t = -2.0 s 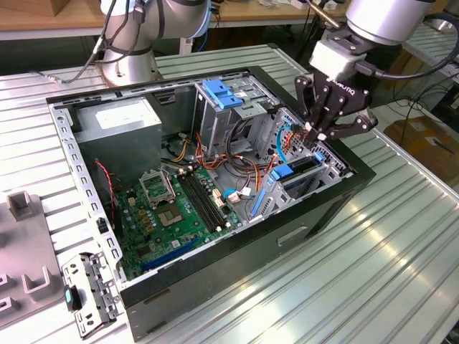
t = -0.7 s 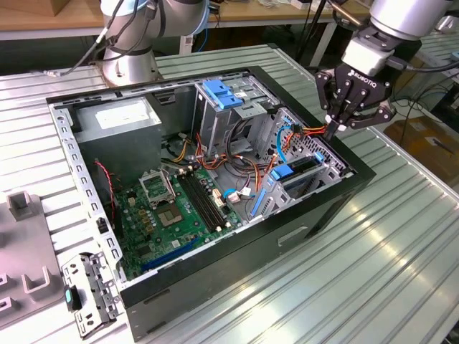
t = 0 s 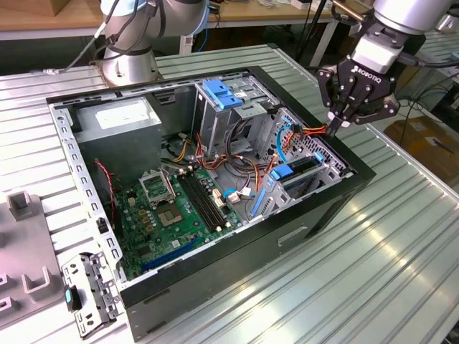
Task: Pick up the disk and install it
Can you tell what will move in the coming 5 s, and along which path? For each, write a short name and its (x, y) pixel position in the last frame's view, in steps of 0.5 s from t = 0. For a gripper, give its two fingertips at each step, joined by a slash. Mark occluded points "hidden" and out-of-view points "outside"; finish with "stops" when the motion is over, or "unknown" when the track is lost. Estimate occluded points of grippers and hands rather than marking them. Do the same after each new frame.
gripper: (332, 130)/(333, 130) (335, 128)/(335, 129) (336, 126)/(340, 128) (334, 122)/(342, 126) (333, 122)/(342, 126) (330, 124)/(342, 128) (326, 122)/(339, 127) (325, 123)/(337, 127) (324, 126)/(336, 128) (324, 127)/(336, 129) (327, 128)/(332, 129)

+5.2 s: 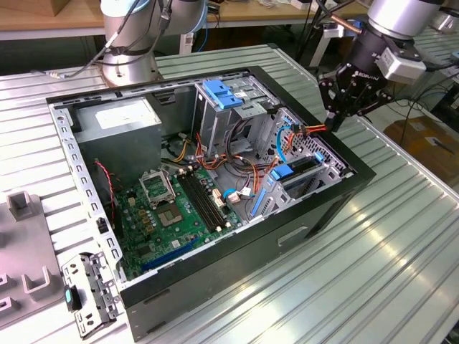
black SATA power connector: (331, 130) (330, 129) (328, 129) (324, 132) (321, 133) (319, 134) stops
gripper: (330, 125)/(333, 125) (330, 124)/(334, 125) (327, 126)/(330, 126) (323, 127)/(326, 128) (321, 128)/(324, 129) (319, 129)/(323, 129) stops

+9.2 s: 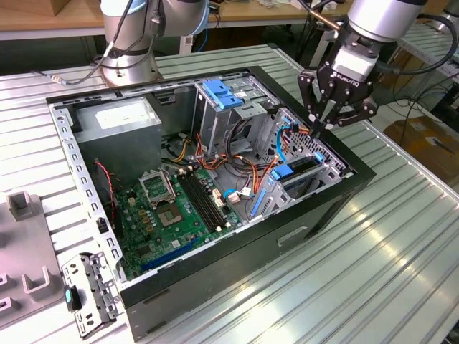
black SATA power connector: (313, 136) (312, 137) (312, 137) (311, 138) (311, 138) (311, 138) (311, 138) (310, 139) (309, 139) (308, 140) (307, 145)
gripper: (314, 131)/(317, 133) (314, 132)/(317, 133) (313, 132)/(316, 134) (313, 132)/(316, 135) (313, 132)/(316, 135) (313, 132)/(316, 135) (313, 132)/(316, 135) (313, 132)/(316, 135) (313, 133)/(316, 135) (312, 134)/(315, 136) (311, 139)/(314, 141)

